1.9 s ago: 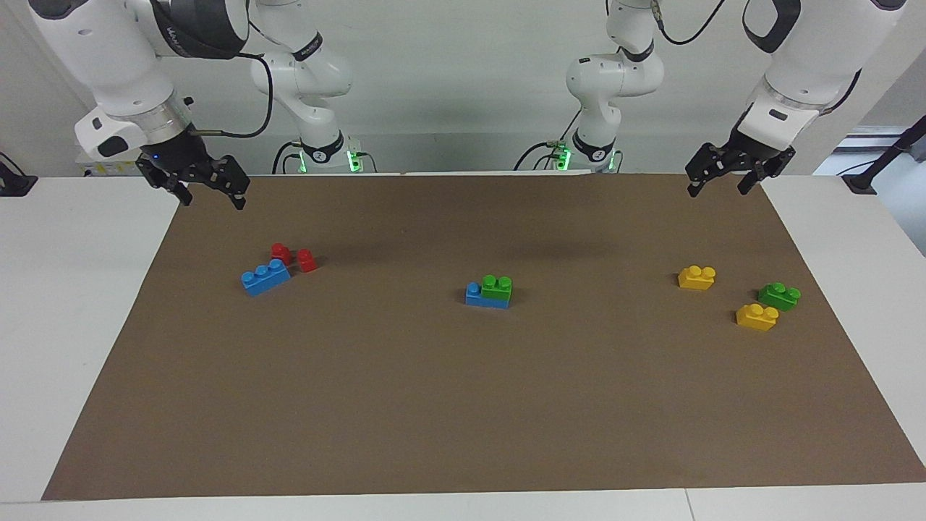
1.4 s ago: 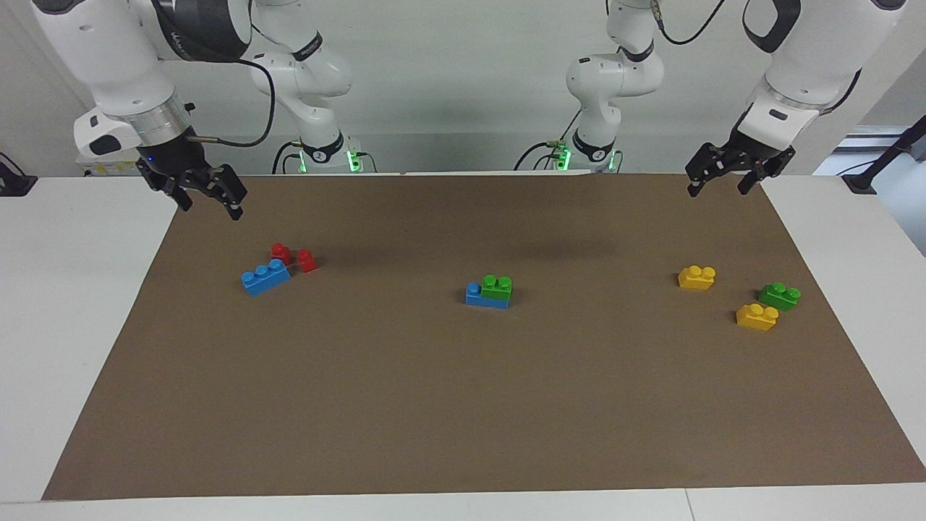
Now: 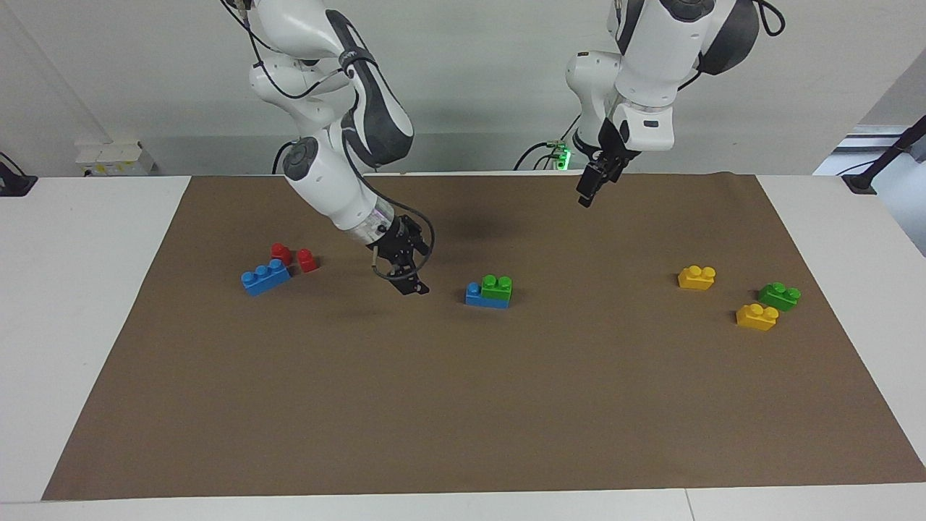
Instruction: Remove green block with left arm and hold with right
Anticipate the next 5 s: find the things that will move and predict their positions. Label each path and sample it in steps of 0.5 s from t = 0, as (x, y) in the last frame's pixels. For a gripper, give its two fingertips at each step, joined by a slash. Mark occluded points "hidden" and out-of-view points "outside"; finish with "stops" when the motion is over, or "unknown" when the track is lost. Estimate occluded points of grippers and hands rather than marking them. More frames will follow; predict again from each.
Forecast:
green block: (496, 287) (496, 287) (496, 287) (496, 287) (498, 285) (499, 284) (502, 281) (504, 279) (505, 277) (505, 276) (512, 270)
robot's left gripper: (587, 204)/(612, 181) (545, 219)/(550, 190) (517, 259)/(514, 227) (515, 282)/(509, 249) (514, 295)/(509, 262) (510, 301)/(505, 268) (501, 298)/(497, 266) (504, 296)/(501, 263) (506, 290)/(505, 266) stops
robot's right gripper: (428, 256)/(426, 291) (455, 272)/(451, 306) (467, 278)/(464, 310) (474, 280)/(472, 312) (475, 287)/(474, 308) (478, 290)/(478, 302) (483, 286)/(484, 297) stops

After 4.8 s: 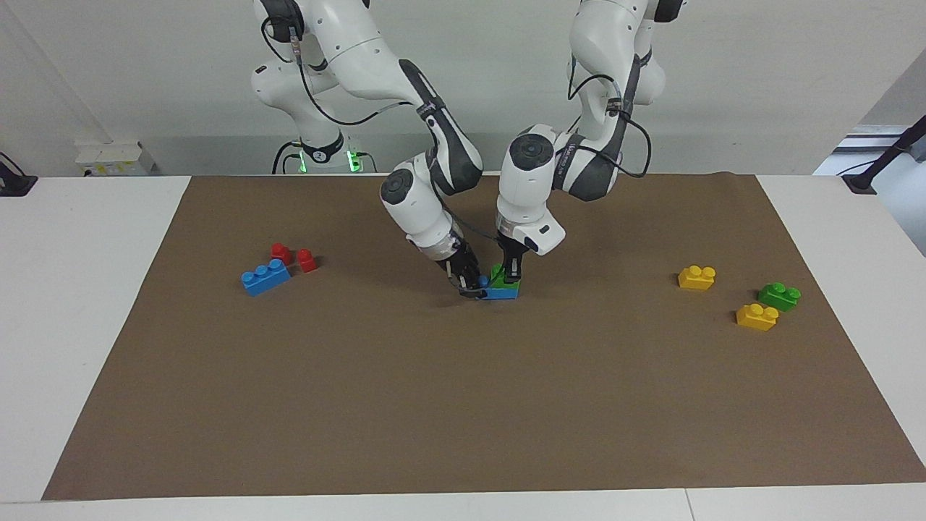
green block: (505, 275) (520, 264) (563, 248) (636, 241) (686, 257) (713, 291) (711, 326) (710, 335) stops
long blue block: (496, 288) (496, 288) (469, 290) (342, 292) (297, 302) stops
robot's left gripper: (509, 284)/(509, 272) (515, 277)/(515, 265) (565, 252)/(563, 240) (645, 247)/(645, 234) (700, 255)/(700, 244) (723, 297)/(723, 285) (720, 331)/(721, 319) (718, 341)/(720, 329) (715, 351)/(727, 321) (721, 314)/(748, 291) (722, 250)/(763, 236)
robot's right gripper: (483, 286)/(484, 296) (483, 286)/(484, 297) (466, 288)/(467, 300) (325, 289)/(324, 303) (276, 301)/(275, 314) (287, 307)/(286, 319) (286, 300)/(284, 323) (265, 283)/(268, 315) (222, 232)/(258, 245) (209, 199)/(256, 202) (197, 197)/(246, 202)

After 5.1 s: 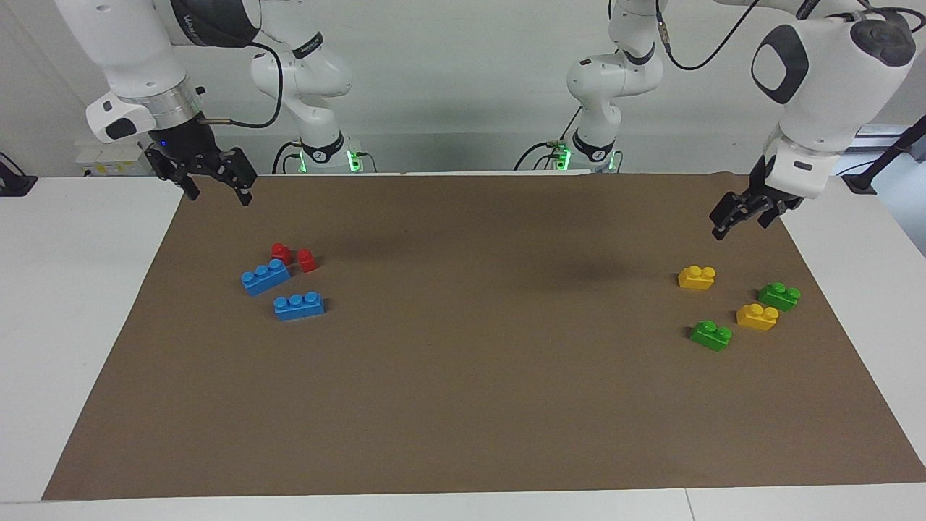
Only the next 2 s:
robot's left gripper: (721, 235)/(763, 224) (708, 189)/(754, 183) (701, 182)/(748, 180) stops

